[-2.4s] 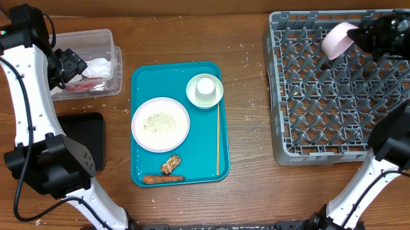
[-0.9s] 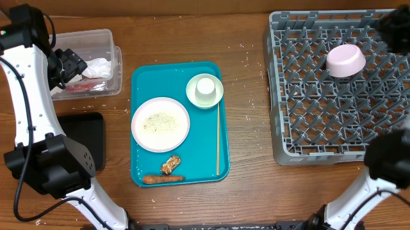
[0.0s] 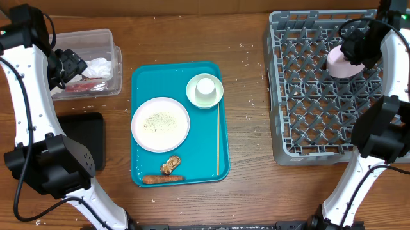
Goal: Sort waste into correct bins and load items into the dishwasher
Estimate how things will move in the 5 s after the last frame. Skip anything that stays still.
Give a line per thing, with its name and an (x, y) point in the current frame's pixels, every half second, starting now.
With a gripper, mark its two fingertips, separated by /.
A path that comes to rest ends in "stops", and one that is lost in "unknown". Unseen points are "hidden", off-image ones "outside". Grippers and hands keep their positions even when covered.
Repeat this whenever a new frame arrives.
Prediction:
white cup: (205, 89) (205, 89) (205, 89) (205, 89) (205, 89) hidden hidden hidden hidden (273, 48) (374, 58)
robot's right gripper: (346, 58)/(346, 58) (358, 64)/(358, 64) (326, 34)/(336, 42) (219, 66)/(250, 62) (194, 88)/(223, 79) (190, 95)/(217, 86) (193, 95)/(214, 89) (194, 95)/(215, 89) (196, 84)/(214, 79) (277, 24)/(297, 30) (409, 49)/outside

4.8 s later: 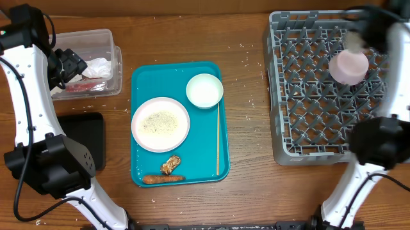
white cup: (354, 42) (397, 78) (393, 88) (382, 94) stops
white bowl: (204, 91) (204, 91) (204, 91) (204, 91) (204, 91) (204, 91) (205, 91) (205, 91) (206, 91) (211, 78) (306, 42)
robot's right gripper: (361, 32)/(379, 44) outside (387, 74)/(409, 98) (393, 36)/(403, 51) (236, 35)/(259, 38) (190, 83)/(211, 78) (176, 87)/(196, 81) (184, 97)/(197, 94) (190, 98)/(193, 97) (193, 81)/(193, 81) (306, 13)/(306, 13)

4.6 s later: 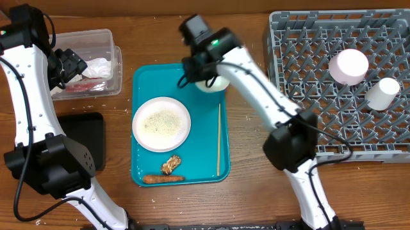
white bowl: (212, 75) (330, 34) (332, 68) (320, 88) (338, 99) (334, 86) (331, 92) (338, 106) (342, 110) (340, 113) (340, 113)
robot's right gripper: (199, 72)/(199, 72) (333, 22)/(333, 22) (333, 53)/(333, 53) (324, 73)/(324, 73) (344, 80)/(344, 81) (342, 68)/(342, 68) (335, 74)/(335, 74) (346, 87)/(347, 92) (372, 79)/(381, 91) (356, 63)/(365, 72) (243, 73)/(264, 75)

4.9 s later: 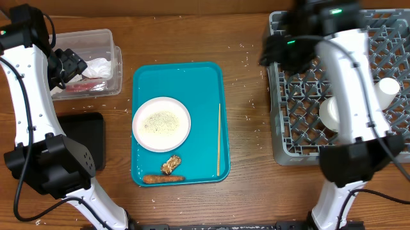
wooden chopstick: (218, 139) (218, 139) (218, 139) (218, 139) (220, 121) (227, 91) (250, 79) (273, 68) (284, 70) (285, 75) (285, 75)
robot's right gripper: (256, 66)/(277, 69) (217, 117)/(231, 116) (212, 139)/(224, 138) (212, 138)/(224, 138) (220, 141)/(220, 141) (240, 60)/(240, 60) (296, 40)/(296, 40) (282, 49)/(292, 49) (272, 50)/(288, 52) (221, 52)/(247, 53) (198, 74)/(227, 71)

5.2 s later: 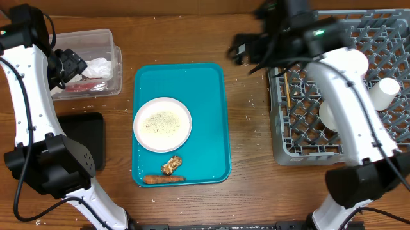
pale pink plate: (163, 125) (163, 125) (163, 125) (163, 125) (163, 125) (163, 125) (161, 124) (155, 122) (150, 120) (129, 121) (98, 124)
white rice: (162, 124) (162, 124) (162, 124) (162, 124) (162, 124) (162, 124) (160, 123) (155, 122) (149, 120) (129, 122) (99, 125)
robot's left gripper: (52, 97)/(79, 74) (84, 93)/(105, 66) (140, 100)/(170, 86) (179, 125)/(208, 118) (180, 130)/(203, 123) (182, 129)/(197, 125) (189, 123)/(194, 121) (188, 122)/(188, 122) (181, 113)/(181, 113) (161, 106)/(161, 106) (116, 104)/(116, 104)
robot's right gripper: (233, 53)/(263, 56) (315, 38)/(345, 54) (322, 38)/(351, 55) stops

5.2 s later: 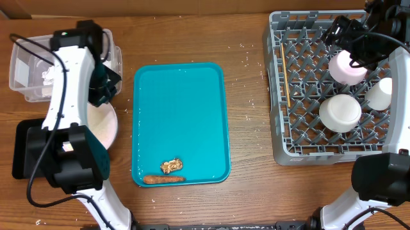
pale pink plate: (86, 125) (77, 125) (69, 125) (65, 124) (61, 124) (59, 123) (57, 121) (55, 118) (54, 119) (53, 121) (56, 123)
white rice: (87, 127) (77, 131) (67, 136) (65, 141) (66, 146) (66, 150) stops
robot's left gripper: (107, 102)/(107, 102) (93, 93)/(93, 93) (73, 95)/(73, 94) (64, 91)/(65, 91) (58, 91)/(58, 90) (50, 95)/(50, 95) (40, 94)/(40, 94) (37, 93)/(37, 92) (34, 94)/(34, 94) (36, 98)/(36, 97) (42, 104)/(42, 104)

